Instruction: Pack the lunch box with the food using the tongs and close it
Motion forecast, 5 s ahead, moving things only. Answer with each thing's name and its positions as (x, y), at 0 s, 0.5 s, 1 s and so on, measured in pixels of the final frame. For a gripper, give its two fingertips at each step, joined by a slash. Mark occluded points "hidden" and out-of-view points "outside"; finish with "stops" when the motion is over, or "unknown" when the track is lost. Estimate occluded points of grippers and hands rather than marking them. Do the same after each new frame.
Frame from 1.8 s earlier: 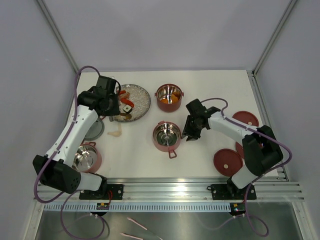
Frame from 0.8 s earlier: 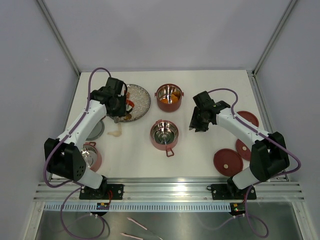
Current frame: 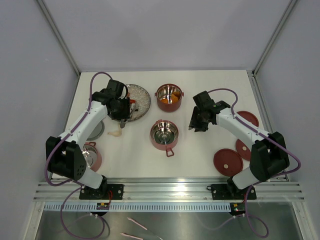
metal tongs: (128, 113) (131, 113) (130, 112) (132, 113) (144, 123) (149, 139) (149, 139) (142, 130) (114, 119) (93, 118) (87, 120)
sushi roll piece: (133, 107) hidden hidden (142, 106) (158, 114) (165, 134) (168, 136) (168, 133) (169, 133) (169, 133) hidden
robot's left gripper: (123, 119)/(130, 119) (127, 121)/(134, 121) (126, 120)/(132, 120) (125, 115)/(130, 116) (137, 125)/(142, 127) (141, 141)/(145, 144) (141, 142)/(147, 146) (140, 136)/(142, 137) (115, 125)/(118, 125) (92, 125)/(95, 124) (89, 128)/(92, 127)
robot's right gripper: (190, 128)/(195, 130) (187, 130)/(192, 132) (187, 130)/(192, 132) (187, 130)/(192, 132) (188, 130)/(193, 132) (188, 130)/(193, 132) (188, 131)/(193, 132) (188, 131)/(193, 133) (171, 122)/(176, 122) (143, 137)/(148, 135) (152, 143)/(156, 141)

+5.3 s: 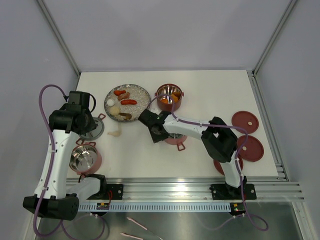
metal tongs: (87, 121) (93, 119) (98, 116) (109, 117) (126, 122) (133, 132) (134, 141) (132, 150) stops
pink steel-lined lunch box tier: (86, 159) (86, 159) (86, 159) (86, 159) (86, 159) (86, 159) (86, 159) (86, 159) (86, 159) (87, 160) (98, 146)
robot's left gripper: (88, 129)/(91, 128) (93, 131)/(96, 130) (106, 125)/(109, 125) (107, 113)/(110, 112) (126, 119)/(129, 119) (133, 138)/(135, 138) (128, 144)/(134, 144) (117, 145)/(131, 144) (93, 150)/(104, 142) (96, 153)/(98, 151) (108, 138)/(108, 138)
robot's right gripper: (158, 141)/(162, 139) (149, 139)/(154, 137) (156, 129)/(161, 128) (156, 128)/(161, 128) (165, 126)/(170, 125) (200, 105)/(206, 106) (199, 111)/(205, 112) (199, 111)/(205, 112) (198, 113)/(204, 114) (197, 114)/(203, 115) (196, 115)/(202, 116)

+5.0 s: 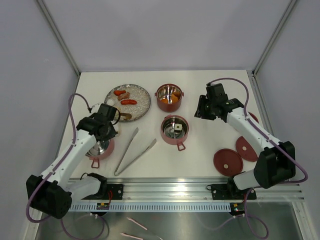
sushi roll piece: (178, 127) (178, 127) (184, 126) (198, 124) (202, 124) stops
pink steel-lined lunch box tier: (174, 130) (174, 130) (180, 129) (195, 127) (199, 127) stops
pink steel-lined lunch box tier: (98, 145) (125, 129) (135, 121) (147, 123) (166, 127) (168, 125) stops
robot's left gripper: (110, 136)/(110, 136) (136, 125)/(136, 125) (149, 117)/(150, 117) (159, 119)/(159, 119) (179, 129)/(179, 129) (180, 127)/(181, 127) (177, 124)/(183, 127) (167, 114)/(179, 118) (127, 139)/(144, 143) (117, 155)/(135, 158) (119, 157)/(137, 159)
robot's right gripper: (196, 115)/(202, 117) (189, 124)/(195, 125) (189, 126)/(195, 127) (210, 123)/(216, 124) (214, 121)/(221, 123) (216, 124)/(223, 127) (216, 124)/(223, 127) (216, 124)/(223, 127) (215, 123)/(222, 126) stops

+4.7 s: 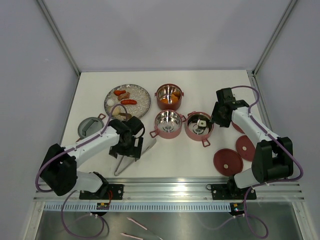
metal tongs: (131, 152) (131, 152) (133, 150) (133, 148) (131, 147) (129, 146) (129, 145) (131, 144) (131, 145) (132, 145) (130, 135)
robot's left gripper: (118, 157)/(136, 160) (122, 157)/(137, 159) (124, 156)/(135, 157) (124, 153)/(136, 154) (122, 156)/(139, 155) (125, 156)/(136, 155) (125, 155)/(130, 154) (128, 153)/(135, 152) (126, 154)/(139, 151) (131, 150)/(136, 149) (131, 142)/(134, 142)

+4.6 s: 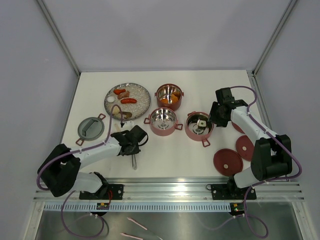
metal tongs: (133, 145) (128, 131) (126, 120) (126, 111) (123, 103) (121, 99) (120, 101) (119, 105) (118, 108) (119, 109) (123, 109)
robot's left gripper: (132, 150)/(134, 150) (129, 134)/(131, 133) (125, 124)/(129, 124) (125, 122)/(130, 121) (123, 113)/(128, 112) (118, 105)/(124, 104) (120, 112)/(125, 111) (121, 116)/(127, 115) (119, 120)/(125, 120) (119, 123)/(125, 123) (126, 120)/(131, 119)

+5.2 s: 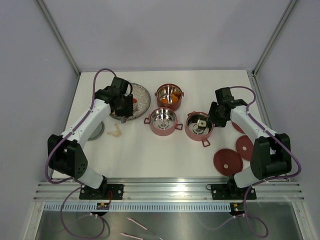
metal tongs: (126, 108) (119, 105) (119, 106) (118, 108) (119, 109) (118, 107) (129, 106) stops
robot's left gripper: (127, 116)/(132, 115) (119, 114)/(124, 114) (124, 119)/(129, 118) (122, 118)/(126, 118) (123, 122)/(128, 121) (121, 116)/(127, 115) (136, 114)/(141, 113) (132, 121)/(137, 120) (126, 118)/(132, 118) stops

